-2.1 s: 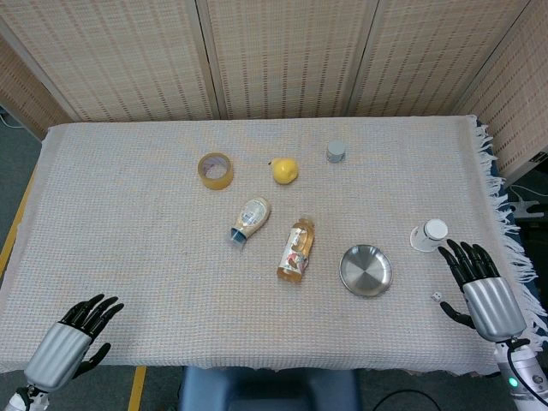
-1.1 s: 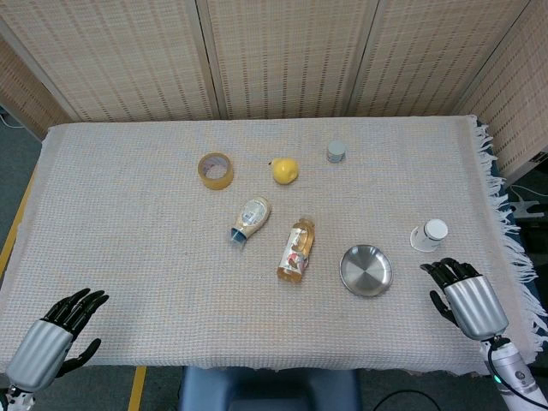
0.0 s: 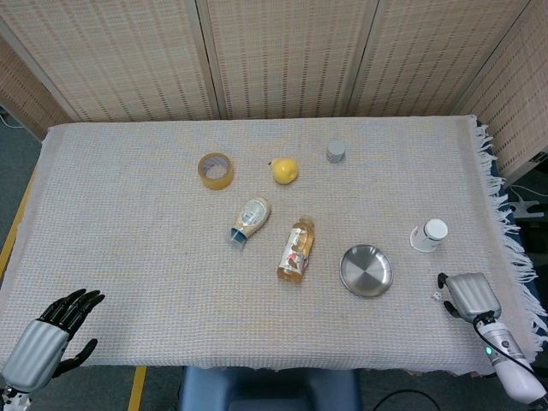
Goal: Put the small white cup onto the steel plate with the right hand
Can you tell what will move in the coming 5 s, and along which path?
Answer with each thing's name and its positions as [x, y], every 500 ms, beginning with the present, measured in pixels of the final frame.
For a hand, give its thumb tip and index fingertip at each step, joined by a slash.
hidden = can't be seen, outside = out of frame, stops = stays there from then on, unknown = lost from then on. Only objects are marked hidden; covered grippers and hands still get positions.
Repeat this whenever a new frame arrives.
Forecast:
small white die: [437, 296] [437, 296] [437, 296] [437, 296] [426, 293] [404, 283] [379, 273] [366, 282] stops
right robot hand: [444, 302]/[440, 287] [444, 304]/[440, 290] [439, 304]/[435, 290] [436, 303]/[433, 291] [425, 299]/[423, 289] [403, 288]/[401, 279] [382, 274]/[377, 260] [395, 260]/[384, 231] [434, 246]/[425, 208] [434, 247]/[427, 213] [427, 245]/[423, 221]

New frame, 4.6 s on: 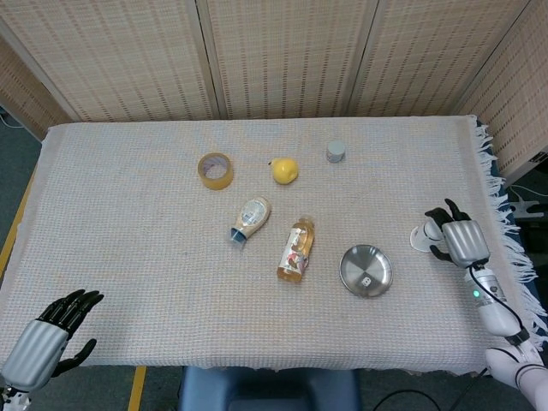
small white cup: [428, 235] [424, 237] [392, 246] [375, 265] [367, 271] [363, 265] [361, 263] [360, 272] [361, 273] [368, 263] [370, 269]
right robot hand: [431, 247]/[425, 214] [425, 245]/[422, 223] [395, 254]/[391, 232] [377, 273]/[371, 251] [369, 279]/[362, 257] [365, 273]/[357, 253] [361, 271]/[353, 252] [359, 281]/[352, 262] [359, 283]/[352, 264] [368, 272]/[361, 253] [368, 278]/[362, 258]

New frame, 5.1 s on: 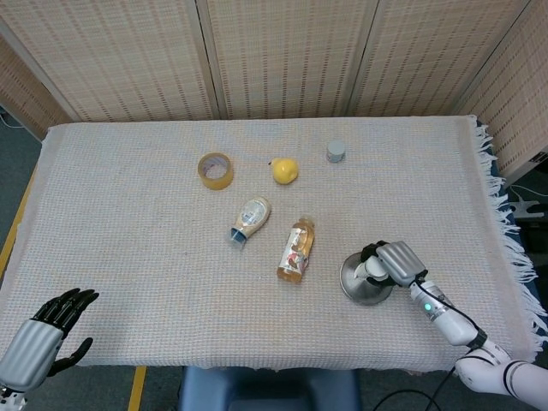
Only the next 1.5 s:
small white cup: [370, 270] [398, 254] [420, 243] [416, 248]
right robot hand: [367, 279]/[361, 259] [395, 262]/[392, 244] [416, 251]/[414, 231] [412, 260]/[406, 230]

